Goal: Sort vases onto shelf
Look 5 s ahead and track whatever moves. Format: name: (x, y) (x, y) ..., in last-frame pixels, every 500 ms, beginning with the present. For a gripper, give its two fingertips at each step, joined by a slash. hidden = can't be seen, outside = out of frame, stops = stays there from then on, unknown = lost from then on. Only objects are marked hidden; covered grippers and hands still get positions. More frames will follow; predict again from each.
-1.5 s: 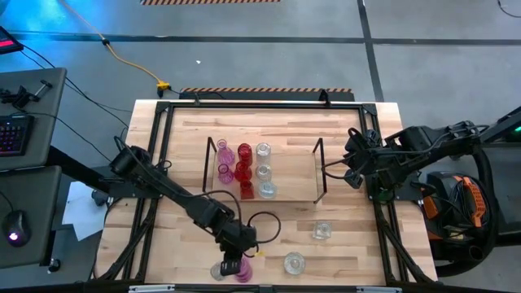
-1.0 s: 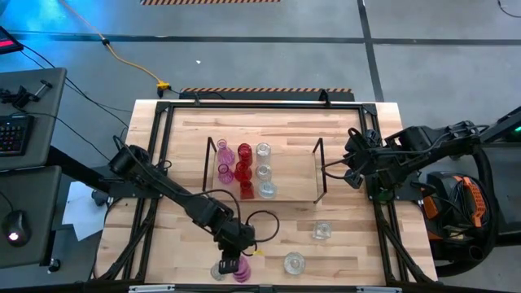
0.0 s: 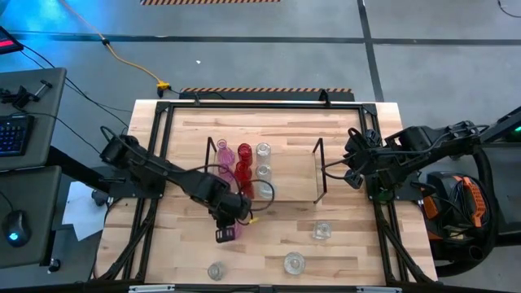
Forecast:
pink glass vase: (233, 228) (231, 214) (229, 201) (228, 193) (227, 193) (227, 189) stops
robot's left gripper: (231, 223)/(231, 224) (226, 199)/(226, 200) (224, 191)/(224, 192) (224, 185)/(224, 186) (221, 189)/(221, 191) (223, 184)/(224, 185) (223, 181)/(224, 183) (223, 179)/(224, 183) stops

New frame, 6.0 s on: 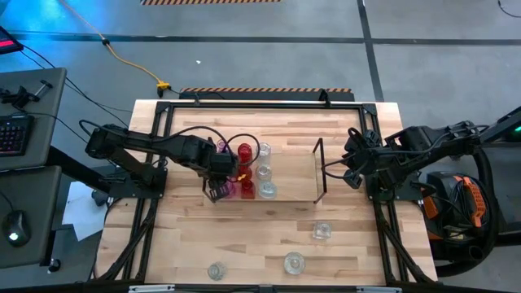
robot's left gripper: (220, 174)/(222, 180) (229, 164)/(231, 171) (224, 191)/(227, 198) (192, 207)/(194, 214) (190, 210)/(191, 218) (188, 212)/(190, 220) (189, 211)/(190, 219) (189, 211)/(190, 219) (189, 211)/(190, 219) (190, 209)/(192, 217) (195, 201)/(197, 209)
robot's right gripper: (340, 161)/(342, 158) (340, 162)/(342, 158) (318, 192)/(319, 189) (327, 229)/(329, 226) (315, 236)/(317, 233) (317, 235)/(323, 229) (317, 232)/(323, 227) (319, 233)/(325, 228) (319, 235)/(323, 231) (315, 231)/(315, 231) (305, 188)/(305, 187)

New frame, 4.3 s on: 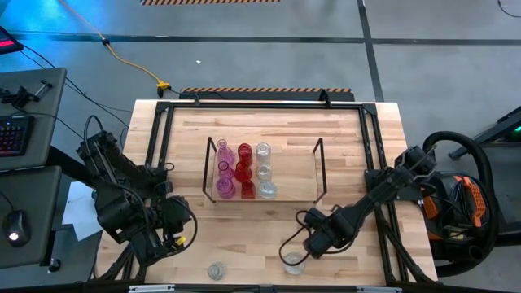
robot's left gripper: (189, 211)/(190, 219) (193, 205)/(195, 213) (196, 200)/(199, 208) stops
robot's right gripper: (320, 234)/(320, 233) (309, 210)/(309, 209) (300, 165)/(300, 165) (295, 150)/(295, 150) (293, 155)/(293, 155) stops

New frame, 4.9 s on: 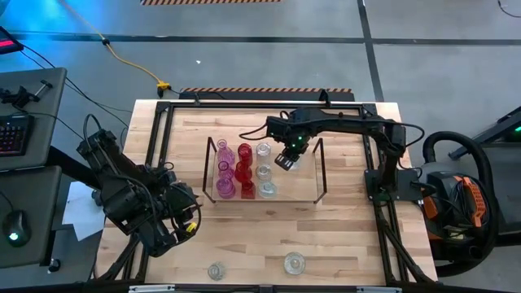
round clear glass vase: (294, 263) (294, 263) (294, 263) hidden hidden hidden hidden hidden hidden (295, 179) (295, 178)
robot's left gripper: (198, 198)/(201, 205) (200, 200)/(202, 207) (207, 208)/(208, 216) (212, 211)/(212, 220) (212, 212)/(212, 220) (212, 212)/(211, 220) (211, 213)/(211, 221) (212, 213)/(211, 221) (212, 212)/(212, 220) (213, 217)/(213, 225) (213, 217)/(214, 225)
robot's right gripper: (292, 159)/(294, 155) (284, 166)/(286, 163) (287, 220)/(289, 215) (296, 263)/(299, 257) (295, 264)/(300, 256) (298, 259)/(300, 256) (295, 250)/(295, 249) (302, 215)/(303, 214) (300, 181)/(300, 180) (297, 176)/(298, 175) (297, 176)/(298, 175)

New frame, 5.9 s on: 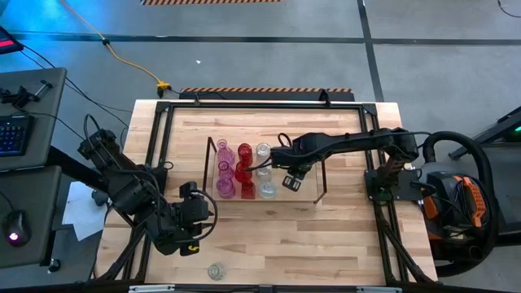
robot's left gripper: (213, 216)/(214, 224) (213, 216)/(214, 224) (214, 215)/(214, 224) (208, 233)/(207, 241) (218, 260)/(218, 268) (205, 278)/(207, 286) (207, 266)/(210, 273) (208, 265)/(211, 271) (210, 267)/(213, 273) (210, 266)/(213, 272) (219, 272)/(221, 276)
robot's right gripper: (296, 171)/(298, 167) (297, 171)/(299, 167) (289, 178)/(291, 174) (283, 200)/(285, 196) (282, 218)/(283, 213) (283, 230)/(283, 224) (284, 238)/(283, 232) stops

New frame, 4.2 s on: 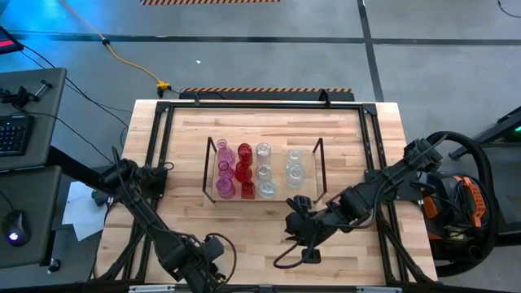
slim clear glass vase: (217, 271) hidden hidden hidden (288, 196) (289, 194) (288, 192) stops
robot's left gripper: (208, 265)/(212, 271) (213, 269)/(217, 275) (224, 268)/(225, 269) (247, 242)/(247, 243) (277, 202)/(277, 203) (282, 193)/(282, 194) (282, 192)/(282, 193) (284, 192)/(284, 193) (284, 188)/(284, 189) (281, 188)/(281, 190) (274, 204)/(274, 206)
robot's right gripper: (287, 239)/(286, 233) (287, 239)/(286, 233) (292, 235)/(292, 230) (329, 210)/(330, 205) (333, 207)/(334, 201) (328, 205)/(330, 200) (304, 210)/(307, 205) (295, 214)/(298, 210) (295, 215)/(298, 212) (296, 211)/(299, 207) (295, 216)/(298, 212)

